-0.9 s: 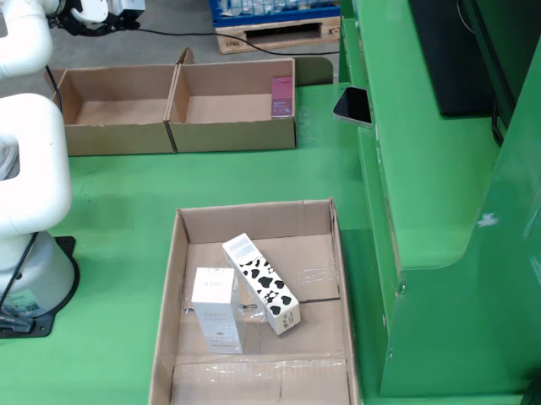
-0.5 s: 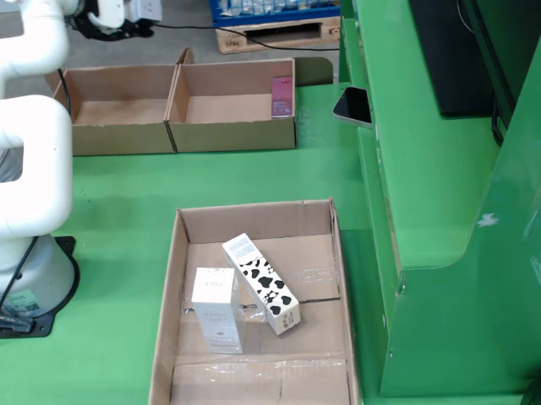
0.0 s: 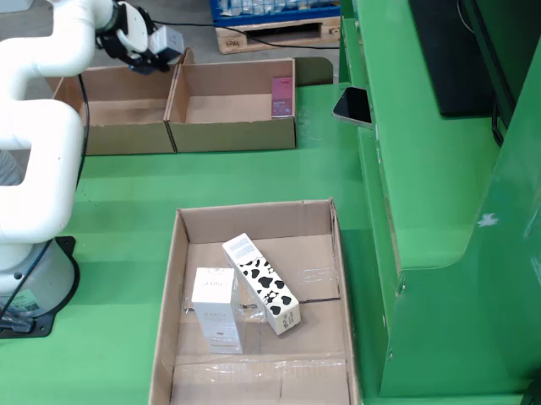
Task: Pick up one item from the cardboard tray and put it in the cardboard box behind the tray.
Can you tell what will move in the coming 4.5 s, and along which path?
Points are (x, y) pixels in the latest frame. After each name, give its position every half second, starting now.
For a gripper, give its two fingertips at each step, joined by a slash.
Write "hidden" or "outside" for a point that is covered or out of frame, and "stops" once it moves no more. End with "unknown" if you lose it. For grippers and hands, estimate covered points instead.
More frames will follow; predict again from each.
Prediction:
navy and white carton: (161, 44) (141, 78) (120, 101) (99, 102) (92, 101) (102, 106) stops
robot's right gripper: (161, 61)/(159, 39) (145, 83)/(140, 65) (126, 115)/(118, 99) (98, 111)/(91, 93) (79, 109)/(66, 73) (54, 102)/(38, 47) (48, 99)/(33, 44) stops

